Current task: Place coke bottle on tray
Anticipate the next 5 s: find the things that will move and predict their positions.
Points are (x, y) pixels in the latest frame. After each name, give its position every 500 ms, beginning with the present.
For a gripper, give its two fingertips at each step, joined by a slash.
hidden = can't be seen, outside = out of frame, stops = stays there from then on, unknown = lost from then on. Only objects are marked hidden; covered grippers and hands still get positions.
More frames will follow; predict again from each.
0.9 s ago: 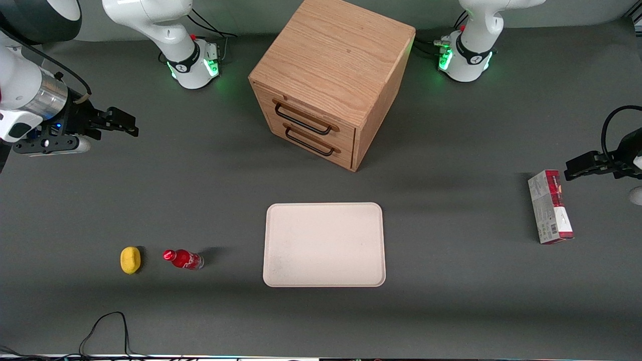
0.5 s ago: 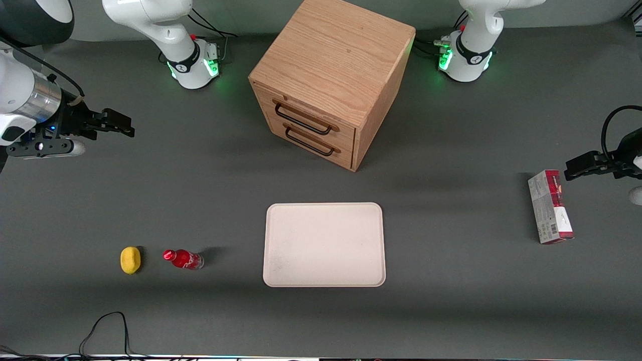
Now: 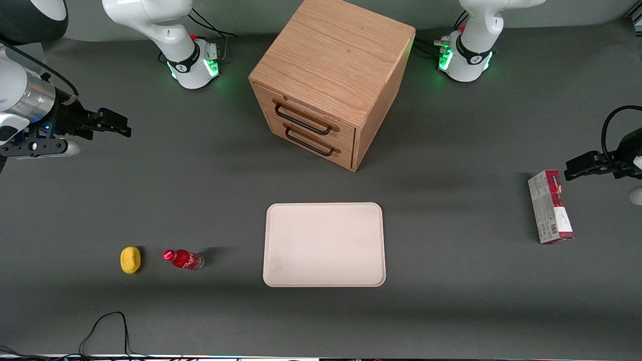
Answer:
red coke bottle: (186, 260) (186, 260) (186, 260) (186, 260) (186, 260) (186, 260) (186, 260) (183, 249) (147, 203) (135, 184) (190, 203)
gripper: (94, 137)/(129, 134) (100, 190)/(137, 188) (139, 234)/(172, 234) (145, 248)/(177, 249) (155, 260)/(185, 261) (156, 260)/(186, 260) (167, 260)/(177, 260) (164, 251)/(174, 251) (122, 202)/(133, 202) (106, 180)/(118, 180) (170, 201)/(181, 202)

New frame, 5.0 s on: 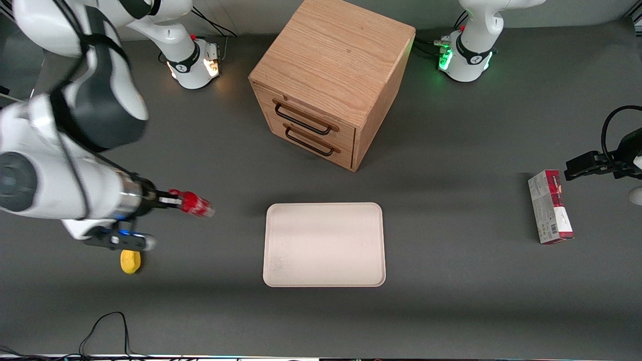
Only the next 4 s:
red coke bottle: (192, 204) (219, 220) (247, 237) (274, 254) stops
gripper: (171, 201)/(183, 203) (239, 229)/(249, 233) (254, 245)/(263, 249) (258, 248)/(267, 252) (256, 248)/(268, 254) (247, 244)/(274, 258) (225, 236)/(254, 247) (139, 183)/(172, 182) (112, 127)/(146, 121)

